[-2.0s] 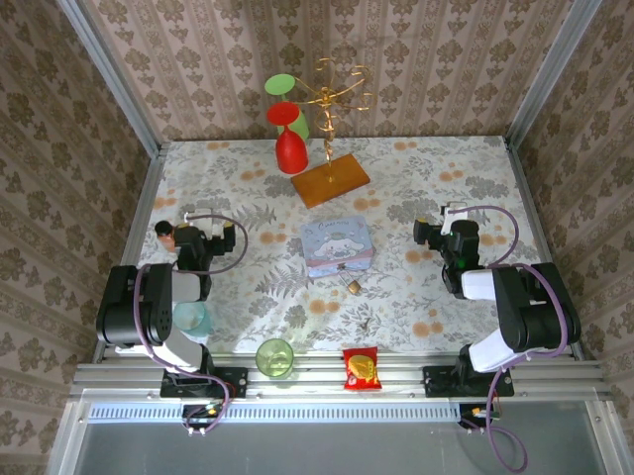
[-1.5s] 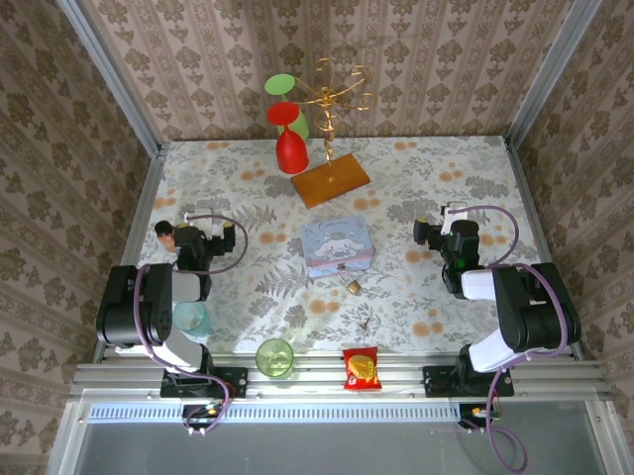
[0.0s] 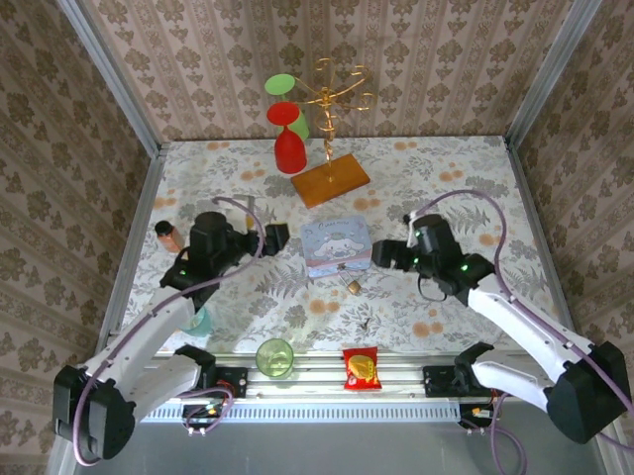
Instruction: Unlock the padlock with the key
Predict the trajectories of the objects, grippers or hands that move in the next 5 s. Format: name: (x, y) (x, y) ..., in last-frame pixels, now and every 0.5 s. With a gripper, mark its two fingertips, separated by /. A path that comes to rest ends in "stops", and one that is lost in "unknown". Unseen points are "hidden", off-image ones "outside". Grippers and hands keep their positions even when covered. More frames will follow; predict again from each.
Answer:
small silver key: (366, 324) hidden hidden hidden hidden hidden hidden hidden hidden hidden (372, 311)
robot's left gripper: (254, 219)/(285, 224) (300, 249)/(328, 258) (304, 255)/(335, 266) (295, 256)/(326, 267) (294, 258)/(324, 268) (294, 259)/(324, 267) (294, 261)/(323, 268) (294, 260)/(324, 267) (296, 262)/(325, 268) (317, 272)/(345, 278) (342, 275)/(363, 274)
robot's right gripper: (377, 248)/(404, 250) (371, 308)/(392, 309) (359, 320)/(376, 320) (358, 325)/(369, 325) (375, 325)/(385, 324) (371, 320)/(386, 319) (377, 324)/(385, 323) (384, 326)/(390, 325) (386, 325)/(389, 325) (389, 323)/(390, 323) (378, 309)/(379, 309)

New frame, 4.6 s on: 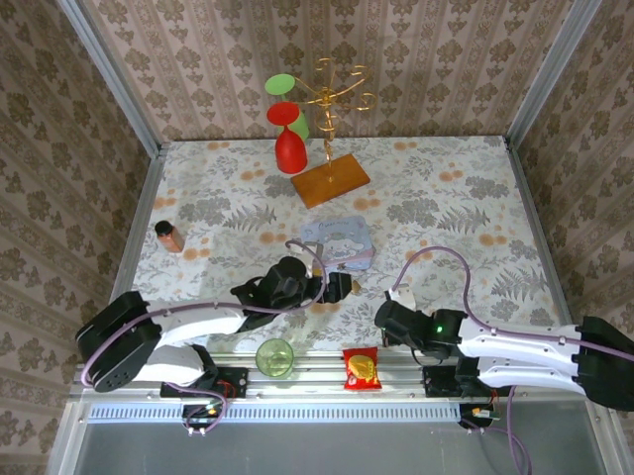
small silver key: hidden (372, 311) (365, 308) (357, 304) (350, 300) (349, 288) (349, 280) (351, 279) stops
robot's left gripper: (322, 272)/(349, 277) (343, 273)/(363, 272) (348, 285)/(364, 286) (353, 290)/(361, 292) (354, 294)/(354, 294) (346, 283)/(346, 283) (349, 273)/(350, 274) (351, 269)/(351, 269) (352, 270)/(352, 270) stops
robot's right gripper: (389, 322)/(390, 322) (376, 308)/(377, 308) (361, 310)/(361, 310) (352, 306)/(353, 305) (350, 307)/(351, 307) (359, 292)/(381, 274) (348, 287)/(354, 279) (352, 288)/(353, 281) (350, 285)/(351, 280) (353, 285)/(353, 281) (357, 285)/(357, 283)

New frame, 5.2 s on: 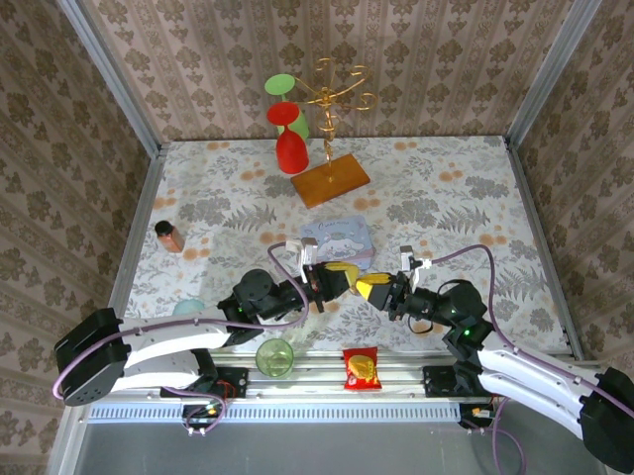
small silver key: (357, 279) (359, 282) (362, 284) (365, 286) (374, 284) (383, 280) (386, 281) (387, 285) (386, 290) stops
robot's left gripper: (357, 269)/(357, 269) (359, 269)/(359, 269) (363, 275)/(363, 275) (343, 258)/(353, 268) (324, 273)/(352, 276) (328, 280)/(355, 275) (337, 283)/(355, 275) (348, 279)/(354, 276) (354, 278)/(354, 278) (352, 281)/(362, 277) (363, 278)/(376, 274)
robot's right gripper: (358, 283)/(358, 282) (356, 281)/(356, 281) (365, 285)/(365, 284) (365, 287)/(365, 287) (384, 284)/(384, 284) (389, 279)/(389, 279) (391, 280)/(391, 280) (393, 282)/(393, 282) (390, 290)/(390, 290) (382, 293)/(382, 294) (389, 289)/(389, 289)

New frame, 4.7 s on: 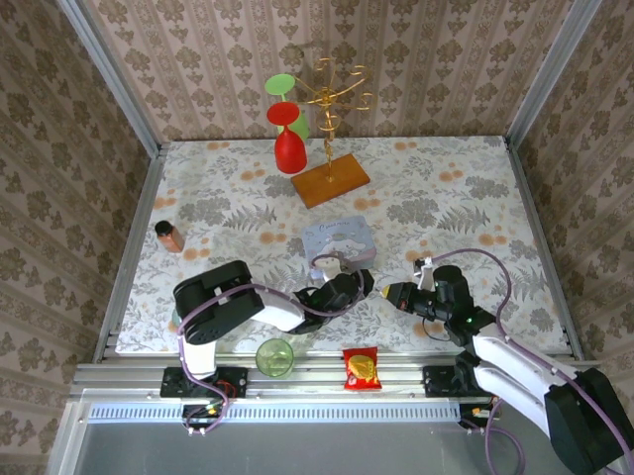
light blue cartoon tin box: (339, 246) (344, 248) (346, 250) (341, 254) (342, 254) (343, 254) (346, 254) (351, 254) stops
robot's left gripper: (356, 280)/(368, 275) (365, 278)/(373, 276) (366, 284)/(367, 283) (345, 290)/(358, 287) (348, 290)/(362, 285) (352, 288)/(354, 287) (356, 288)/(359, 287) (363, 287)/(365, 286) (365, 283)/(367, 282) stops

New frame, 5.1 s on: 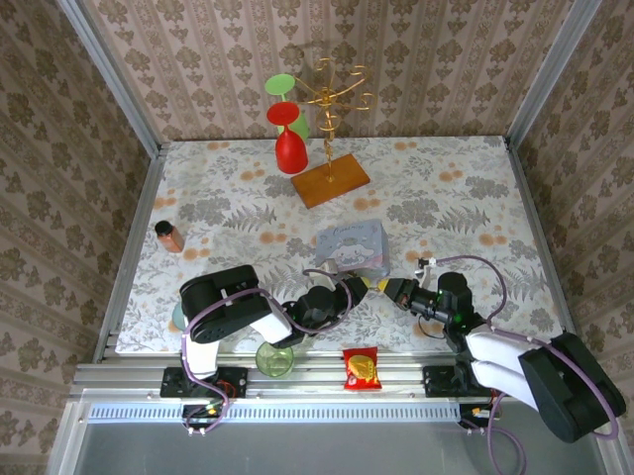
small silver key: (376, 286) (374, 290) (377, 287) (379, 287) (381, 290) (379, 287) (377, 277) (372, 265) (376, 263) (373, 263) (358, 245)
brass padlock: (363, 283) (363, 283) (365, 282) hidden hidden hidden (359, 296) stops
robot's left gripper: (366, 282)/(368, 281) (366, 282)/(368, 281) (367, 281)/(369, 280) (370, 284)/(371, 283) (363, 287)/(366, 286) (356, 290)/(361, 289) (336, 283)/(350, 281) (366, 256)/(374, 256) (370, 257)/(374, 257) (372, 256)/(372, 256) (359, 233)/(360, 233)
robot's right gripper: (379, 284)/(379, 284) (378, 288)/(379, 288) (380, 282)/(380, 283) (383, 287)/(383, 287) (387, 294)/(387, 294) (383, 284)/(383, 284) (382, 273)/(382, 273) (377, 261)/(377, 261) (380, 257)/(380, 257) (378, 260)/(379, 259) (367, 257)/(371, 249)

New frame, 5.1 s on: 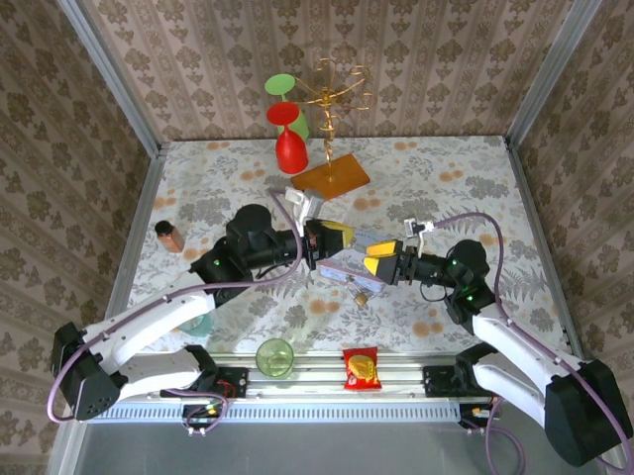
small silver key: (355, 240) (351, 254) (351, 254) (351, 253) (351, 253) (352, 252) (352, 253) (352, 253) (351, 255) (357, 267) (363, 284)
robot's left gripper: (352, 233)/(352, 233) (349, 248)/(349, 248) (350, 248)/(351, 248) (353, 247)/(353, 247) (354, 246)/(354, 246) (354, 247)/(354, 247) (354, 249)/(354, 249) (350, 248)/(351, 248) (349, 245)/(352, 250) (313, 246)/(338, 254) (314, 279)/(339, 278)
robot's right gripper: (365, 260)/(367, 250) (351, 265)/(350, 252) (347, 260)/(346, 253) (346, 257)/(346, 256) (349, 261)/(349, 256) (350, 259)/(350, 255) (350, 258)/(350, 257) (351, 259)/(350, 256) (352, 259)/(352, 259) (361, 262)/(361, 262) (369, 287)/(369, 287)

